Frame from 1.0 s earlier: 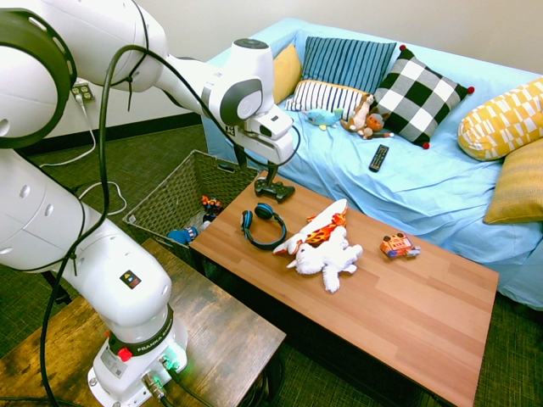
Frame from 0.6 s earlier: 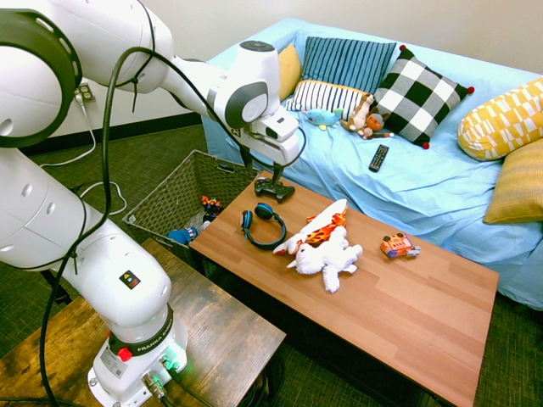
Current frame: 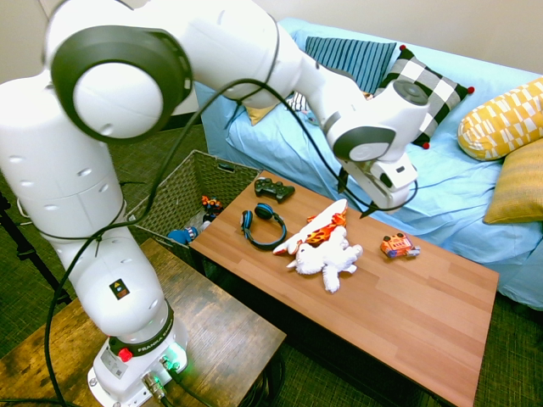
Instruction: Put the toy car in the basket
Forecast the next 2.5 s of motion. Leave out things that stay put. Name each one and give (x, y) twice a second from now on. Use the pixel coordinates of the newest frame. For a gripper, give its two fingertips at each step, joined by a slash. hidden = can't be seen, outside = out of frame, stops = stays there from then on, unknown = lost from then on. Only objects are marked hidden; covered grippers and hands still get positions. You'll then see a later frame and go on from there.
orange toy car: (399, 246) (399, 246) (399, 246) (404, 247) (409, 249) (413, 250)
gripper: (363, 215)/(343, 192) (388, 238)/(372, 216) (401, 251)/(386, 230) (402, 251)/(388, 232) (399, 255)/(385, 235) (397, 254)/(388, 243)

